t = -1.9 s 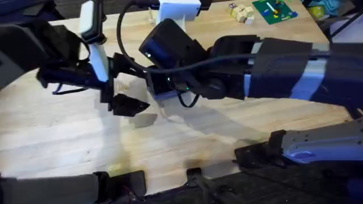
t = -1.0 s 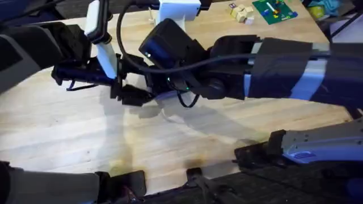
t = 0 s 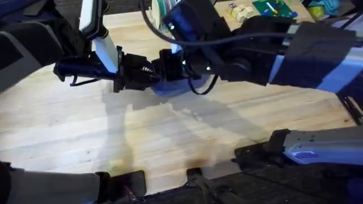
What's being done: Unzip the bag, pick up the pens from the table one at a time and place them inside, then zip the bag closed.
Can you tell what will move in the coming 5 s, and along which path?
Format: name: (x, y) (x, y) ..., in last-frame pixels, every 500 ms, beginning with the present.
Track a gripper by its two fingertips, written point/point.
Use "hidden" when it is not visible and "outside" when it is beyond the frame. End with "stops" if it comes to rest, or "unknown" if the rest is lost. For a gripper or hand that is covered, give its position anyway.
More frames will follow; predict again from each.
robot's left gripper: (160, 77)/(160, 77) (161, 77)/(161, 77) (162, 76)/(162, 76) (163, 76)/(163, 76) (163, 76)/(163, 76) (163, 75)/(163, 76) (164, 75)/(164, 76) (160, 87)/(160, 88) (159, 90)/(159, 90) (159, 90)/(159, 90) (158, 78)/(160, 102)
robot's right gripper: (160, 67)/(161, 67) (163, 66)/(163, 66) (166, 64)/(166, 65) (167, 64)/(167, 64) (167, 63)/(168, 63) (170, 60)/(170, 60) (177, 58)/(177, 58) (214, 35)/(214, 35) (229, 28)/(229, 28) (222, 9)/(255, 11) (213, 18)/(247, 15)

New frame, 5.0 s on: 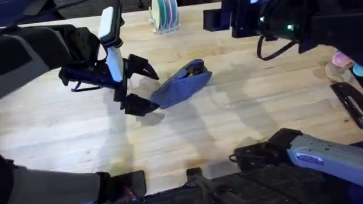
robot's left gripper: (158, 78)/(160, 102) (141, 72)/(146, 98) (116, 59)/(128, 92) (113, 61)/(126, 94) stops
robot's right gripper: (213, 18)/(247, 15) (194, 33)/(225, 24) (180, 63)/(204, 53) (176, 74)/(197, 65) (172, 79)/(193, 71) (182, 74)/(182, 73) (182, 71)/(182, 71) (181, 61)/(181, 61) (181, 61)/(184, 59) (189, 61)/(209, 57) (195, 57)/(213, 55)

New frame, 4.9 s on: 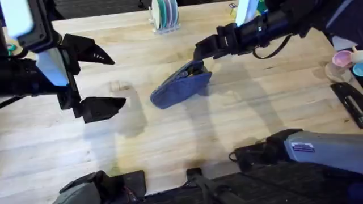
robot's left gripper: (114, 62)/(126, 95) (114, 62)/(126, 95) (114, 62)/(126, 95) (114, 62)/(126, 95) (114, 62)/(126, 95) (114, 62)/(126, 95) (114, 63)/(126, 95) (114, 62)/(126, 95) (114, 62)/(126, 95) (136, 66)/(142, 95) (162, 76)/(163, 100)
robot's right gripper: (195, 57)/(213, 55) (191, 60)/(206, 61) (189, 58)/(204, 58) (187, 58)/(201, 59) (181, 68)/(194, 70) (174, 75)/(188, 74) (181, 74)/(181, 74) (180, 72)/(180, 72) (181, 64)/(181, 64) stops

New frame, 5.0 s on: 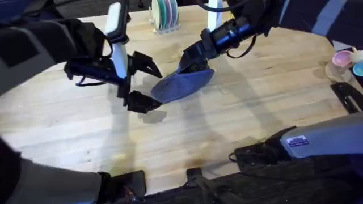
robot's left gripper: (162, 76)/(163, 100) (164, 79)/(164, 91) (164, 83)/(164, 83) (164, 83)/(164, 83) (164, 83)/(164, 83) (164, 83)/(164, 83) (164, 81)/(164, 86) (163, 73)/(164, 96) (132, 61)/(139, 88) (112, 60)/(124, 89) (112, 60)/(124, 89)
robot's right gripper: (181, 63)/(181, 63) (181, 63)/(181, 63) (181, 62)/(181, 62) (205, 44)/(205, 44) (219, 38)/(220, 38) (196, 27)/(215, 25) (175, 31)/(197, 22) (175, 31)/(196, 22) (166, 42)/(187, 31) (156, 63)/(177, 50) (160, 67)/(184, 56)

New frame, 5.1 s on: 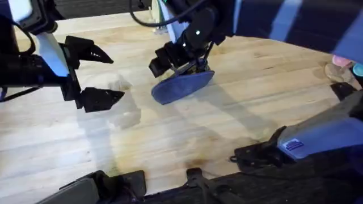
robot's left gripper: (112, 60)/(124, 89) (112, 60)/(124, 89) (112, 60)/(124, 89) (113, 59)/(125, 88) (138, 70)/(143, 95) (159, 74)/(161, 96) (164, 83)/(164, 84) stops
robot's right gripper: (161, 71)/(184, 60) (172, 75)/(181, 71) (175, 74)/(175, 73) (173, 65)/(174, 65) (172, 64)/(173, 64) (172, 64)/(172, 64) (172, 64)/(172, 64) (178, 61)/(178, 61) (207, 46)/(207, 46) (215, 51)/(215, 51) (215, 54)/(220, 54)

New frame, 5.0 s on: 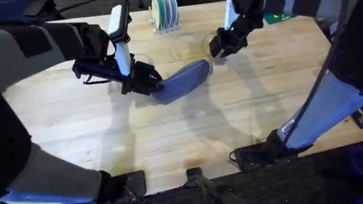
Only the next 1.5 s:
robot's left gripper: (165, 84)/(165, 84) (165, 84)/(165, 84) (164, 74)/(165, 96) (162, 75)/(163, 98)
robot's right gripper: (215, 54)/(220, 54) (219, 19)/(244, 20) (229, 0)/(258, 1) outside

